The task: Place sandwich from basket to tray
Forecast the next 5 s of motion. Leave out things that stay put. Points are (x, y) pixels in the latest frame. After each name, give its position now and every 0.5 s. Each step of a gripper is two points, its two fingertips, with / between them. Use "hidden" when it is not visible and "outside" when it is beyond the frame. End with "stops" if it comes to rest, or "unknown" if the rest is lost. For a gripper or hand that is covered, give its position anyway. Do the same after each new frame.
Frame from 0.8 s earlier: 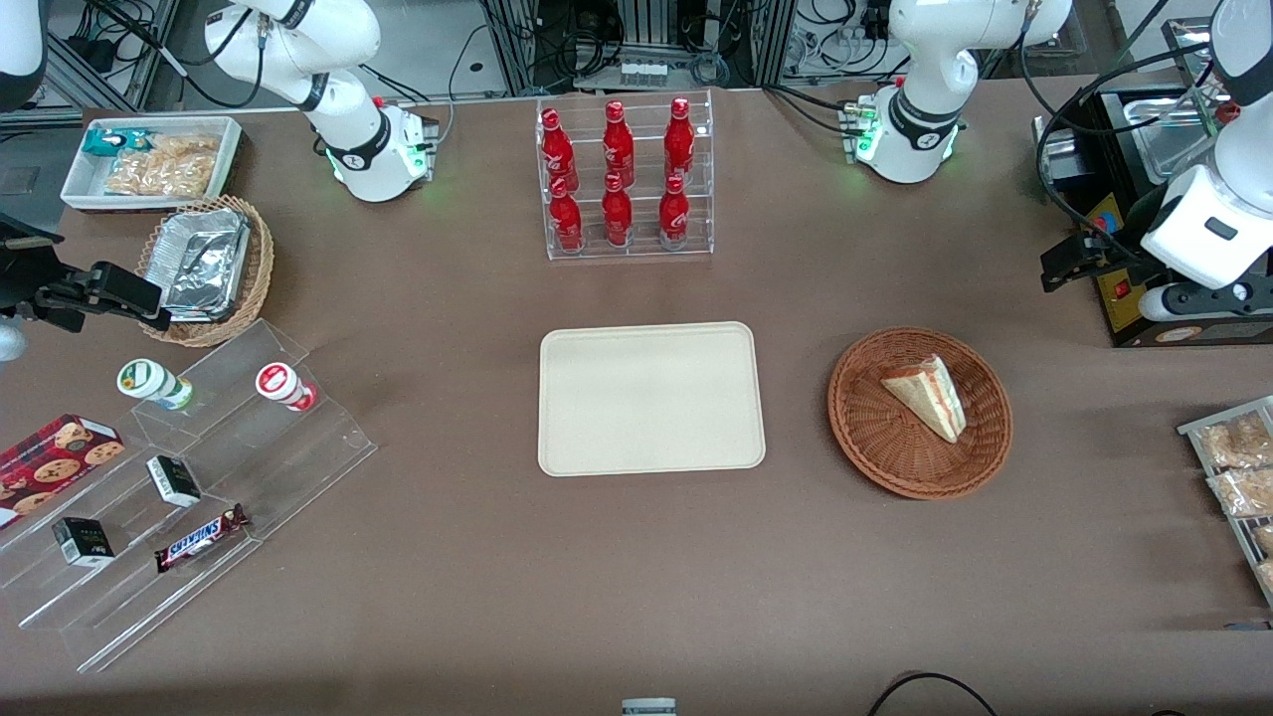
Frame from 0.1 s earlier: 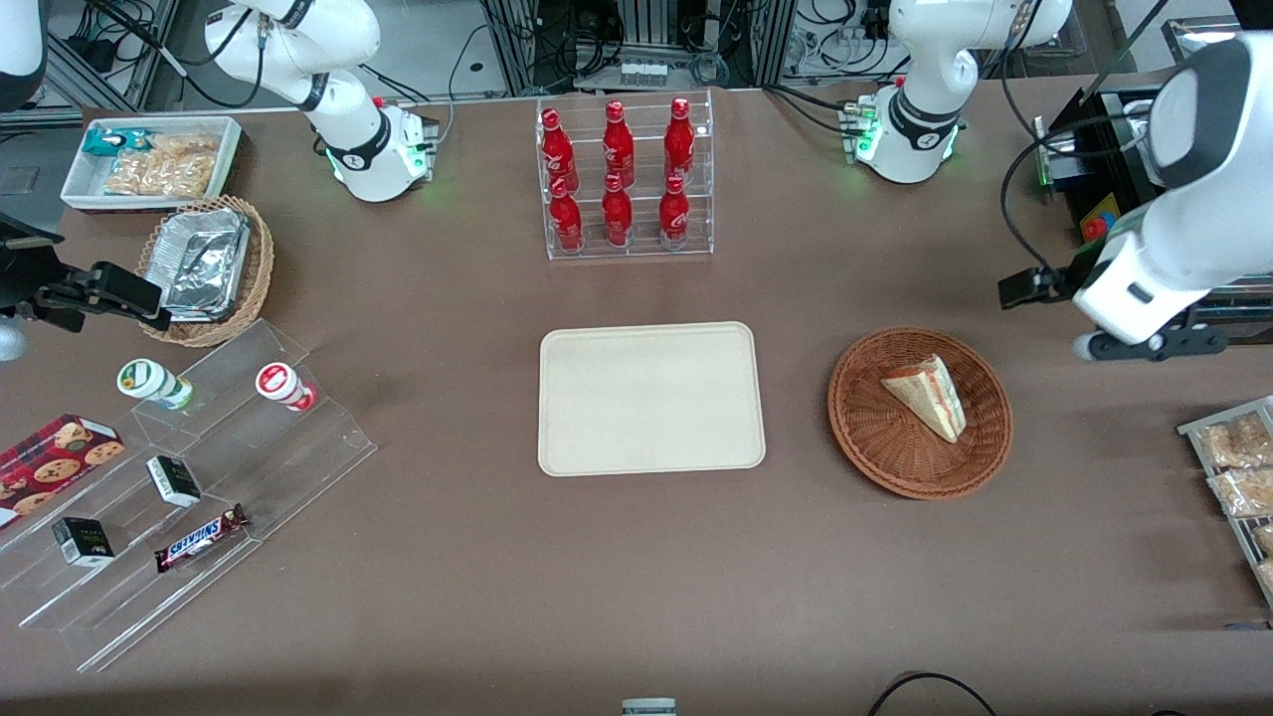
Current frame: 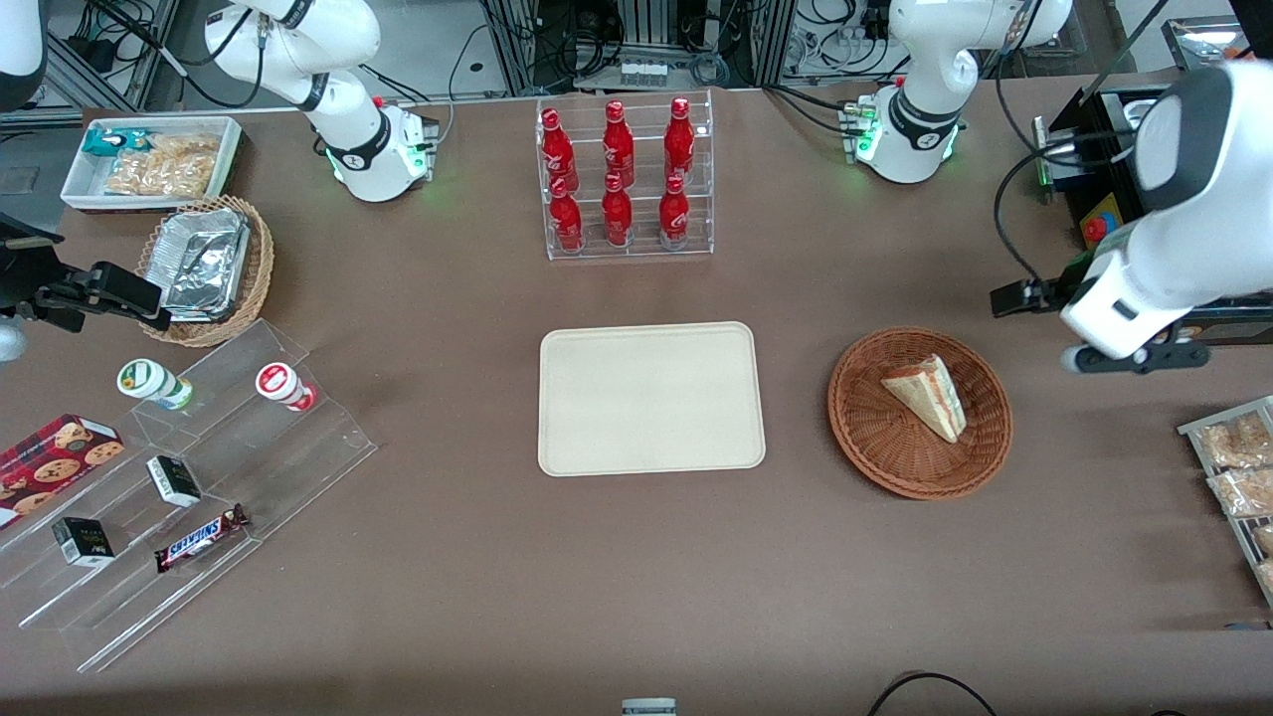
triangular sandwich: (927, 396) (927, 396) (927, 396) (927, 396) (928, 403) (929, 415) (872, 414) (764, 411) (680, 398) (662, 397) (662, 400)
gripper: (999, 309)/(1071, 304) (949, 368)/(1009, 361) (923, 389)/(968, 363) (924, 401)/(953, 363) (911, 399)/(935, 363) (919, 401)/(932, 391) (874, 387)/(883, 385) (760, 384)/(769, 382) (671, 367)/(680, 366) (662, 376)/(671, 374) (658, 377)/(666, 376)

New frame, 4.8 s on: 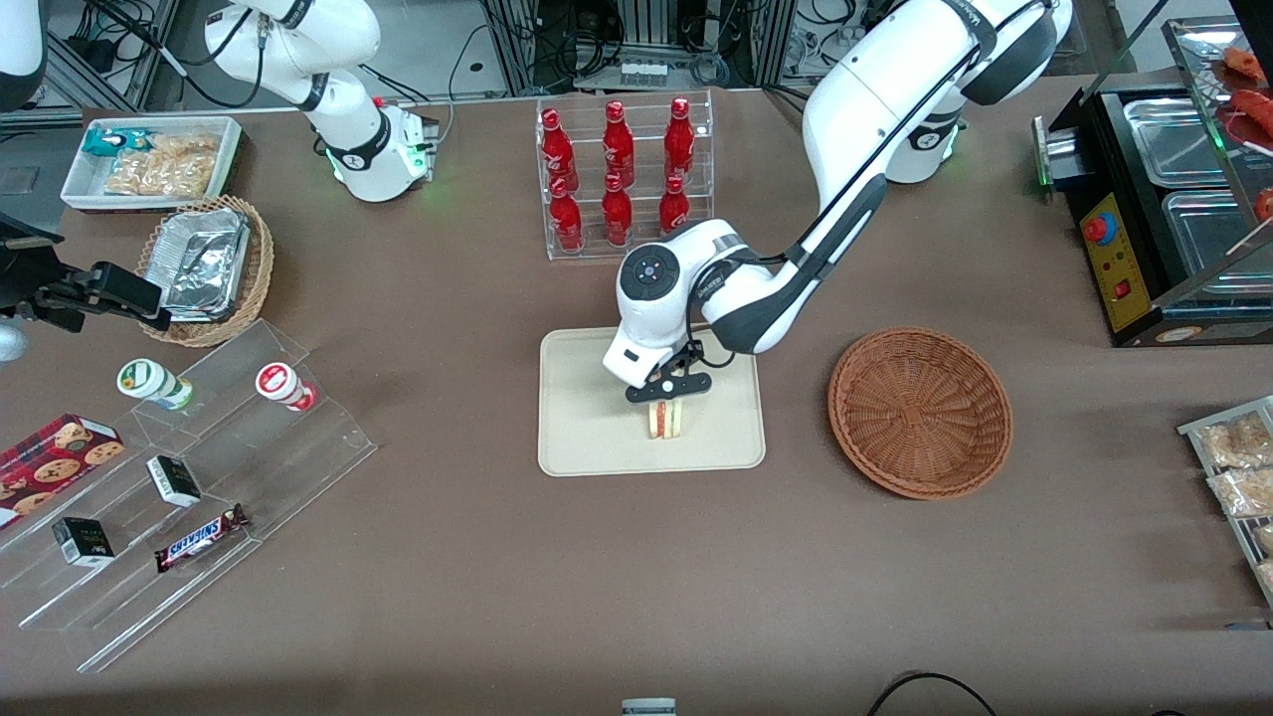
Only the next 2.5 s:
gripper: (661, 376)/(669, 374) (648, 381)/(673, 377) (663, 391)/(718, 375) (747, 419)/(800, 388) (825, 412)/(883, 384) (904, 369)/(973, 348)

